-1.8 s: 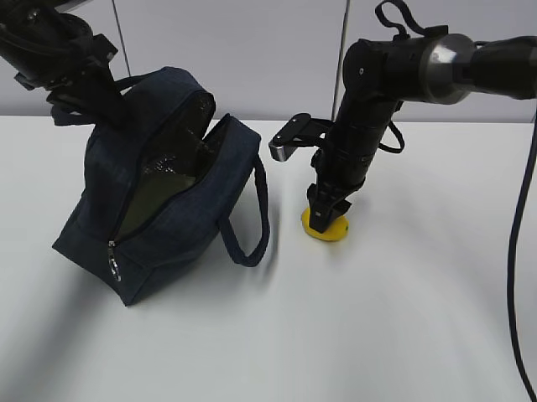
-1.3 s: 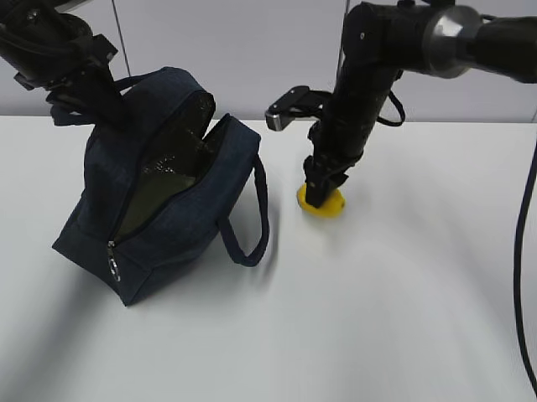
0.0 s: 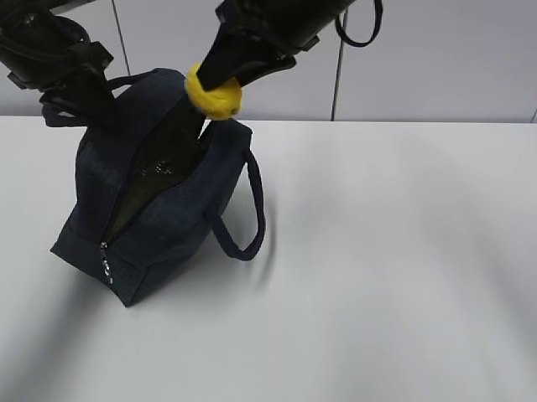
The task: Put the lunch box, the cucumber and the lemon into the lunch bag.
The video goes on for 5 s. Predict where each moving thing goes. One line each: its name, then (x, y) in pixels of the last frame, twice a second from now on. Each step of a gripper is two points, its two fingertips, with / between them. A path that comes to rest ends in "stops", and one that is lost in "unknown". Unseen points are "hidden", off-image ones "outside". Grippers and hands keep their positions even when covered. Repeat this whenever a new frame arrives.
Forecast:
yellow lemon: (213, 91) (201, 130) (175, 171) (140, 194) (128, 203) (128, 203) (128, 203) (128, 203) (128, 203) hidden hidden
robot's right gripper: (212, 81)/(231, 83) (172, 156)/(191, 152) (181, 157)/(206, 149) (188, 152)/(217, 148) (218, 80)/(250, 75) outside outside outside outside/(478, 9) (364, 133)/(400, 149) (293, 184)/(327, 201)

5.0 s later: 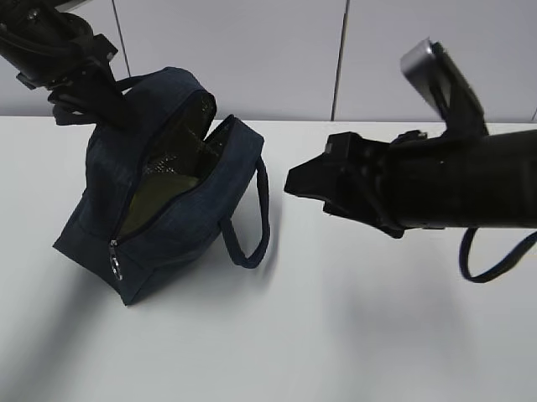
navy blue lunch bag: (161, 186) (161, 186) (161, 186) (184, 184) (222, 180) (261, 176) (287, 188) (310, 204) (316, 217) (309, 227) (310, 226)
pale green lunch box: (161, 202) (161, 202) (161, 202) hidden hidden hidden hidden (326, 212) (323, 216) (317, 224) (319, 224)
green cucumber: hidden hidden (201, 183) (219, 181) (248, 178) (277, 175) (298, 195) (317, 220) (323, 234) (319, 239) (322, 240)
robot's left gripper: (125, 124)/(126, 124) (126, 124)/(126, 123) (126, 124)/(126, 123) (126, 123)/(126, 123) (143, 113)/(143, 113) (208, 118)/(208, 118) (275, 120)/(275, 119) (278, 159)/(279, 159) (266, 164)/(268, 163) (249, 166)/(278, 163) (224, 142)/(254, 143)
robot's right gripper: (288, 187)/(321, 204) (236, 206)/(267, 221) (220, 189)/(250, 203) (220, 194)/(231, 200) (242, 165)/(242, 165) (306, 148)/(307, 148) (342, 157)/(342, 157) (354, 164)/(354, 164) (347, 161)/(356, 162) (335, 150)/(354, 154) (335, 100)/(354, 104)

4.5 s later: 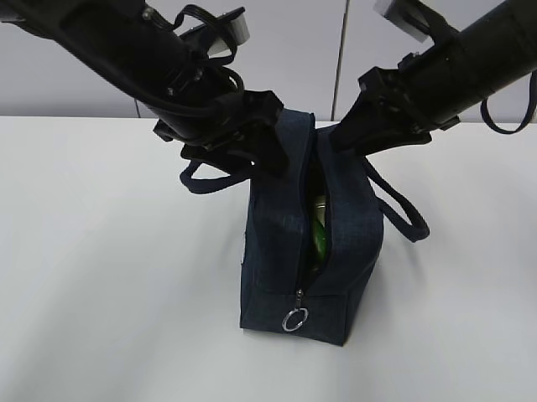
robot's left gripper: (249, 167)/(278, 163) (222, 139)/(252, 140) (211, 98)/(241, 102) (210, 96)/(239, 102) (208, 96)/(236, 103) (202, 97)/(229, 107) (196, 102)/(223, 112) (196, 101)/(222, 112) (196, 101)/(222, 112) (196, 100)/(222, 111) (196, 95)/(222, 106)
robot's right gripper: (334, 148)/(354, 153) (337, 96)/(356, 100) outside (473, 103)/(499, 94) (446, 266)/(464, 247) (438, 227)/(454, 217) (401, 270)/(416, 266) (382, 300)/(396, 293) (331, 295)/(348, 281) (305, 340)/(325, 331) (269, 347)/(300, 334)

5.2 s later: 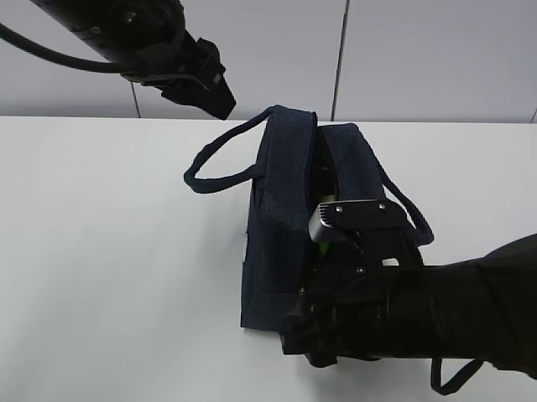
robot's left gripper: (196, 95)/(222, 106) (196, 95)/(222, 106) (201, 96)/(227, 105) (201, 96)/(228, 105) (201, 97)/(228, 106) (200, 99)/(227, 108) (198, 100)/(225, 110) (196, 102)/(222, 112) (195, 104)/(221, 114) (189, 118)/(214, 129) (163, 152)/(188, 168)
robot's right gripper: (281, 338)/(315, 328) (275, 328)/(310, 323) (270, 330)/(305, 329) (281, 329)/(297, 329) (281, 334)/(281, 334) (261, 345)/(261, 345) (253, 326)/(253, 326) (250, 306)/(250, 306) (265, 261)/(265, 261) (281, 244)/(281, 244) (285, 242)/(285, 242)

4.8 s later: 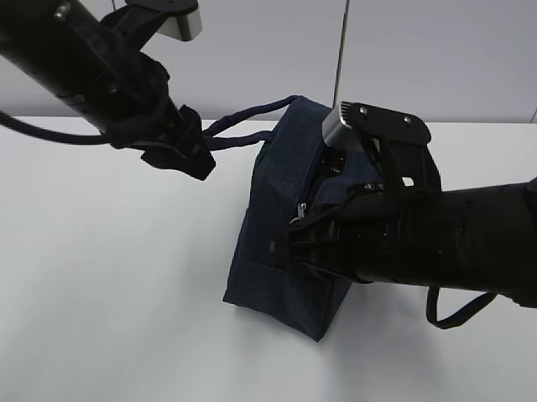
robot's left gripper: (180, 151)/(205, 164) (151, 179)/(176, 197) (195, 191)/(215, 215) (223, 178)/(242, 197) (239, 191)/(256, 208) (253, 189)/(268, 202) (260, 196)/(261, 196) (262, 197)/(262, 197) (263, 197)/(263, 197) (267, 202)/(267, 202) (268, 215)/(268, 215)
robot's right gripper: (282, 244)/(282, 244) (286, 242)/(286, 242) (287, 242)/(287, 242) (287, 241)/(287, 241) (287, 241)/(287, 241) (287, 241)/(287, 241) (284, 241)/(284, 241) (280, 232)/(280, 232) (283, 203)/(283, 203) (327, 158)/(327, 158) (338, 157)/(338, 157)

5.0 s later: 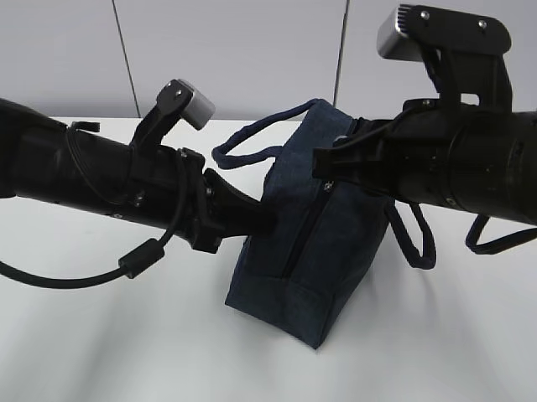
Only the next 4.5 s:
navy blue lunch bag: (311, 222) (310, 231) (311, 236) (309, 238) (308, 241) (309, 242) (308, 245) (307, 245) (301, 246) (301, 246)
robot's left gripper: (268, 217)/(268, 217) (264, 230)/(264, 230) (264, 239)/(264, 239) (261, 246)/(261, 246) (261, 248)/(261, 248) (261, 249)/(261, 249) (259, 259)/(259, 259) (258, 258)/(258, 260) (246, 257)/(259, 277) (214, 214)/(231, 231)
robot's right gripper: (338, 157)/(338, 157) (346, 155)/(346, 155) (366, 141)/(366, 141) (339, 122)/(339, 122) (355, 114)/(355, 114) (366, 107)/(366, 107) (352, 109)/(352, 109) (352, 110)/(352, 110) (345, 110)/(345, 110) (345, 110)/(345, 110)

